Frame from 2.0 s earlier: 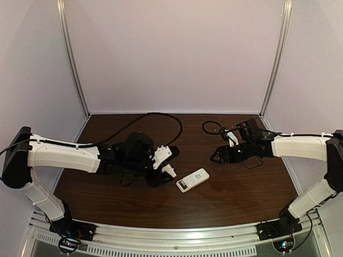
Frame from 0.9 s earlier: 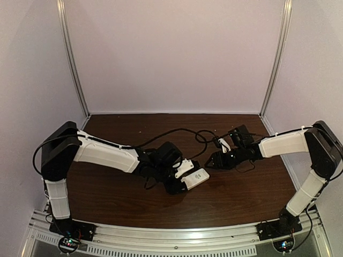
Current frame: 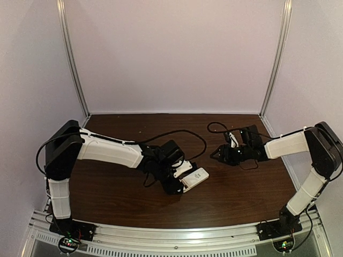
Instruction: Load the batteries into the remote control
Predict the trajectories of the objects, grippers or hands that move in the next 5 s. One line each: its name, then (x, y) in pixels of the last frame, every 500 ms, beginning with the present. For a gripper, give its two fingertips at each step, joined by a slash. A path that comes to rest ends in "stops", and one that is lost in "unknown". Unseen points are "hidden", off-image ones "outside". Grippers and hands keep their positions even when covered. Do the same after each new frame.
robot's left gripper: (176, 182)/(182, 192) (179, 181)/(185, 191) (179, 182)/(185, 191) (178, 181)/(186, 192) (177, 176)/(188, 189) (170, 169)/(182, 178) (170, 174)/(181, 183) (174, 175)/(185, 185) (175, 175)/(187, 186) stops
robot's right gripper: (210, 156)/(218, 160) (207, 155)/(213, 159) (204, 159)/(210, 163) (204, 161)/(209, 164) (204, 161)/(209, 164) (204, 161)/(209, 164) (204, 161)/(209, 164) (203, 165)/(207, 168) (202, 168)/(205, 170) stops

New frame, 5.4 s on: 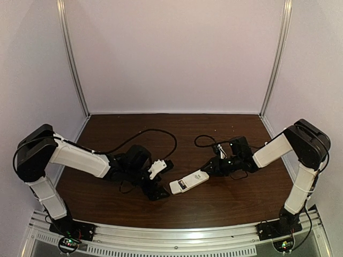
robot's left gripper: (161, 180)/(169, 195) (168, 174)/(173, 193) (169, 178)/(173, 196) (172, 181)/(176, 196) (173, 183)/(176, 193) (173, 178)/(177, 188) (171, 183)/(176, 192) stops

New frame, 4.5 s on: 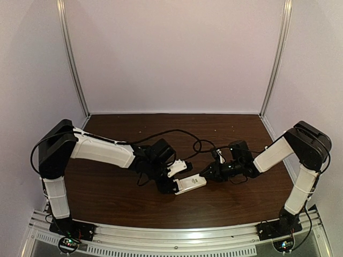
robot's left gripper: (173, 181)/(177, 191) (173, 182)/(177, 193) (174, 183)/(177, 194) (174, 183)/(178, 195) (171, 179)/(177, 197) (164, 182)/(170, 201) (169, 181)/(174, 198) (171, 184)/(175, 196) stops
robot's right gripper: (200, 175)/(202, 176) (200, 175)/(203, 177) (199, 175)/(202, 177) (198, 173)/(203, 176) (202, 165)/(208, 168) (203, 161)/(206, 163) (196, 165)/(197, 167) (190, 167)/(191, 168) (186, 173)/(186, 174) (178, 183)/(178, 183) (175, 182)/(175, 183)

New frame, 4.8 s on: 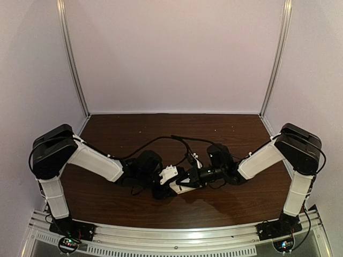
robot's left gripper: (173, 183)/(176, 195) (173, 183)/(176, 195) (172, 181)/(176, 196) (168, 180)/(172, 198) (171, 178)/(176, 196) (173, 182)/(176, 195) (176, 182)/(178, 193) (177, 182)/(179, 194) (175, 180)/(179, 195) (168, 174)/(174, 189) (167, 176)/(174, 185)

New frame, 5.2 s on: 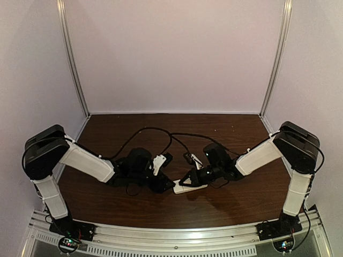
robot's left gripper: (167, 179)/(175, 185) (170, 179)/(178, 184) (173, 180)/(181, 184) (172, 180)/(181, 184) (172, 180)/(180, 184) (171, 179)/(180, 185) (172, 180)/(182, 187) stops
robot's right gripper: (181, 184)/(181, 184) (181, 184)/(181, 184) (186, 183)/(186, 183) (199, 175)/(201, 176) (201, 176)/(205, 177) (204, 180)/(208, 181) (202, 180)/(206, 181) stops

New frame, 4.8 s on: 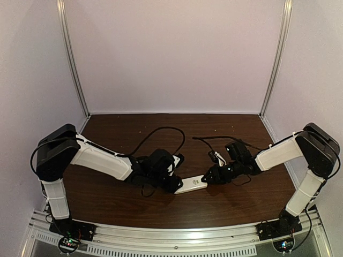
robot's left gripper: (174, 181)/(182, 186) (171, 179)/(182, 185) (168, 174)/(180, 181) (165, 184)/(174, 187) (168, 183)/(176, 186) (165, 184)/(173, 186) (166, 185)/(173, 187) (169, 186)/(174, 187) (170, 186)/(174, 187) (169, 185)/(176, 187) (166, 170)/(181, 182)
robot's right gripper: (202, 180)/(205, 181) (202, 180)/(205, 181) (202, 181)/(206, 181) (202, 181)/(205, 181) (200, 181)/(204, 182) (200, 183)/(203, 184) (199, 184)/(202, 185) (200, 185)/(202, 185) (200, 185)/(202, 185) (200, 185)/(202, 185) (205, 168)/(211, 170)

